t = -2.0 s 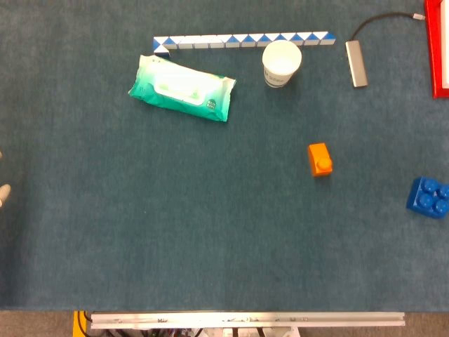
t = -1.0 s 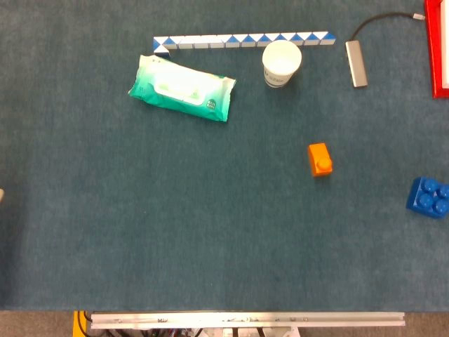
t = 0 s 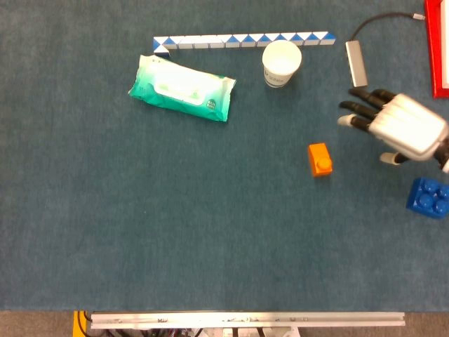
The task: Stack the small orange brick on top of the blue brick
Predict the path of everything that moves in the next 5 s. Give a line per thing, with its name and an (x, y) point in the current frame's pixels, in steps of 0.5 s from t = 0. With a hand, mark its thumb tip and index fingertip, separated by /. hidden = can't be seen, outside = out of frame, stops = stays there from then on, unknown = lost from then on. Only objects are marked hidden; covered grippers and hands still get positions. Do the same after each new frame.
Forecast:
small orange brick: (320, 159) (320, 159) (320, 159) (320, 159) (320, 159) (320, 159) (327, 159) (333, 158) (349, 168) (375, 180) (394, 188)
right robot hand: (383, 157)/(340, 121) (358, 159)/(316, 138) (354, 159)/(310, 145) (347, 164)/(304, 153) (343, 166)/(300, 157) (340, 167)/(300, 158) (341, 166)/(311, 158) (344, 165)/(316, 156) (360, 174)/(330, 162) (385, 188)/(356, 173) (404, 197)/(375, 180)

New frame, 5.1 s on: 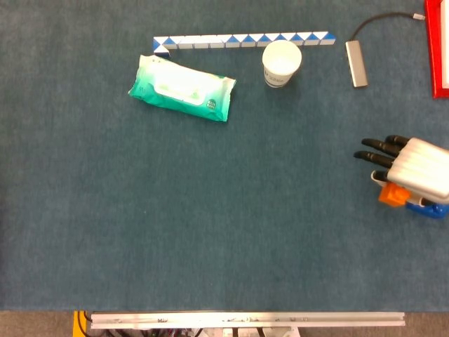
small orange brick: (398, 190) (412, 190) (425, 189) (431, 189) (432, 190) (431, 192) (434, 193) stops
right robot hand: (408, 198)/(379, 181) (422, 199)/(393, 183) (436, 197)/(407, 181) (442, 196)/(413, 181) (443, 198)/(415, 183) (442, 199)/(415, 184) (445, 201)/(417, 185) (445, 203)/(418, 188) (447, 202)/(419, 188) (448, 199)/(412, 178) (448, 186)/(408, 154)

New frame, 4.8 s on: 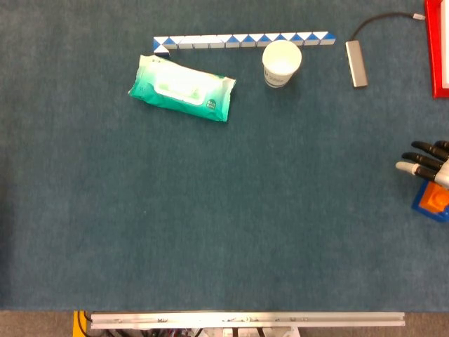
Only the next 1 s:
right robot hand: (448, 196)/(398, 166) (448, 172)/(423, 138) outside

